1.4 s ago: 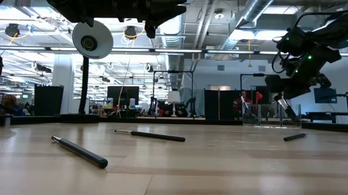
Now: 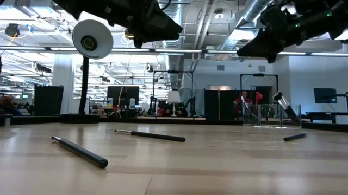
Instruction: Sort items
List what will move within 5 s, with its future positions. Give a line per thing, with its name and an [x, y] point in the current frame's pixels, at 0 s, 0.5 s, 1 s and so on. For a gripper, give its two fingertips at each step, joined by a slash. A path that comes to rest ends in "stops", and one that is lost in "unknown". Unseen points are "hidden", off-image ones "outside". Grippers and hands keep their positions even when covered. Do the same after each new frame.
robot's left gripper: [179, 36]/[182, 31] [169, 23]/[172, 17] [157, 4]/outside [147, 7]/[147, 2] [160, 58]/[161, 55] [132, 95]/[131, 95] [125, 107]/[120, 107] [128, 104]/[121, 103] [130, 120]/[124, 120] [135, 118]/[128, 118] [142, 127]/[136, 128]
robot's right gripper: [237, 54]/[237, 54] [236, 48]/[236, 48] [234, 32]/[234, 32] [237, 38]/[237, 38] [262, 48]/[262, 48] [259, 43]/[259, 43] [274, 36]/[274, 36] [242, 22]/[242, 22] [239, 10]/[239, 10] stops

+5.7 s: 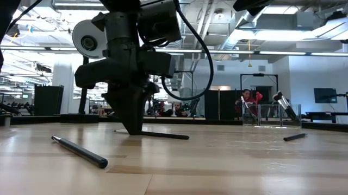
slim black makeup brush: [153, 134] [149, 133] [153, 77] [145, 67] [156, 56] [163, 51] [165, 58] [170, 66] [183, 77] [217, 80] [238, 88]
robot's left gripper: [134, 141]/[130, 143] [126, 139]/[125, 140] [134, 83]/[133, 83] [128, 68]/[128, 69] [146, 51]/[145, 51] [153, 41]/[152, 42] [157, 37]/[156, 38] [161, 32]/[156, 40] [154, 40]/[153, 44] [160, 32]/[162, 27] [166, 38]/[168, 34]
robot's right gripper: [238, 9]/[238, 9] [238, 16]/[238, 16] [231, 55]/[231, 55] [203, 49]/[202, 50] [158, 40]/[155, 56] [155, 40]/[153, 53] [155, 41]/[153, 46] [154, 50]/[154, 51] [169, 79]/[169, 79] [213, 71]/[213, 72] [234, 81]/[235, 81]

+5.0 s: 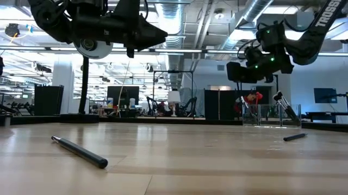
slim black makeup brush: [238, 88] [248, 92] [252, 101] [251, 107] [250, 109] stops
robot's left gripper: [166, 38]/[168, 34] [165, 39]/[167, 36] [165, 38]/[167, 35] [165, 39]/[167, 35] [164, 39]/[166, 36] [164, 38]/[166, 35] [177, 27]/[178, 23] [134, 23]/[125, 21] [89, 66]/[66, 61] [63, 100]/[45, 98] [74, 124]/[57, 125]
robot's right gripper: [234, 81]/[235, 81] [244, 85]/[245, 85] [247, 91]/[248, 91] [244, 102]/[246, 102] [243, 103]/[246, 103] [241, 81]/[244, 81] [235, 81]/[237, 82] [232, 55]/[232, 58] [238, 38]/[237, 42] [242, 36]/[241, 41] [230, 55]/[230, 59]

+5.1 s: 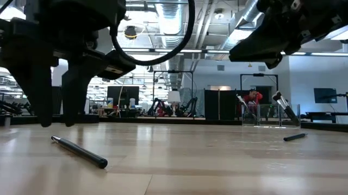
black makeup brush with silver ferrule: [80, 152] [80, 152] [80, 152] [89, 148] [115, 107] [140, 72] [155, 58] [160, 62] [181, 67] [202, 71] [226, 76]
robot's left gripper: [68, 124]/[49, 125] [73, 137]/[56, 139] [72, 147]/[55, 150] [60, 152]/[57, 152] [110, 88]/[108, 88] [131, 69]/[130, 70] [143, 56]/[142, 57] [148, 51]/[147, 52] [150, 48]/[146, 53] [158, 58]/[153, 62] [189, 14]/[190, 10]
robot's right gripper: [231, 55]/[231, 59] [232, 51]/[231, 56] [232, 53]/[232, 57] [232, 53]/[231, 57] [208, 72]/[209, 78] [161, 64]/[160, 75] [145, 52]/[144, 74] [141, 54]/[141, 61] [144, 64]/[144, 65] [168, 75]/[168, 76] [216, 66]/[217, 66]

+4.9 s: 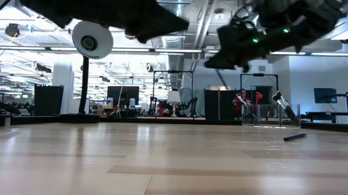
black makeup brush with silver ferrule: [219, 75] [251, 79] [255, 77] [254, 79] [246, 90] [250, 97] [250, 100] [249, 110] stops
robot's left gripper: [187, 28]/[188, 25] [189, 1]/outside [186, 13]/[186, 8] [186, 17]/[186, 12] [181, 35]/[182, 32] [181, 35]/[182, 32] [181, 35]/[182, 32] [181, 35]/[182, 32] [181, 35]/[182, 32] [181, 35]/[182, 31] [197, 13]/[197, 9]
robot's right gripper: [205, 65]/[205, 65] [242, 68]/[243, 68] [248, 68]/[248, 68] [248, 69]/[248, 69] [240, 81]/[240, 82] [243, 89]/[244, 89] [243, 90]/[244, 90] [243, 89]/[244, 90] [238, 75]/[240, 76] [238, 52]/[240, 52] [235, 67]/[236, 67]

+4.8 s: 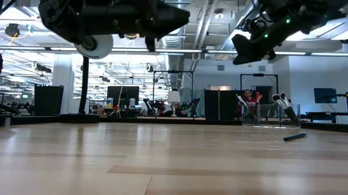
robot's left gripper: [188, 20]/[189, 15] [206, 4]/[207, 0] outside outside outside outside outside outside outside outside outside
robot's right gripper: [233, 63]/[235, 63] [251, 77]/[252, 78] [276, 79]/[277, 80] [301, 102]/[303, 104] [303, 106]/[306, 107] [309, 121]/[312, 121] [331, 117]/[337, 118] outside outside outside outside

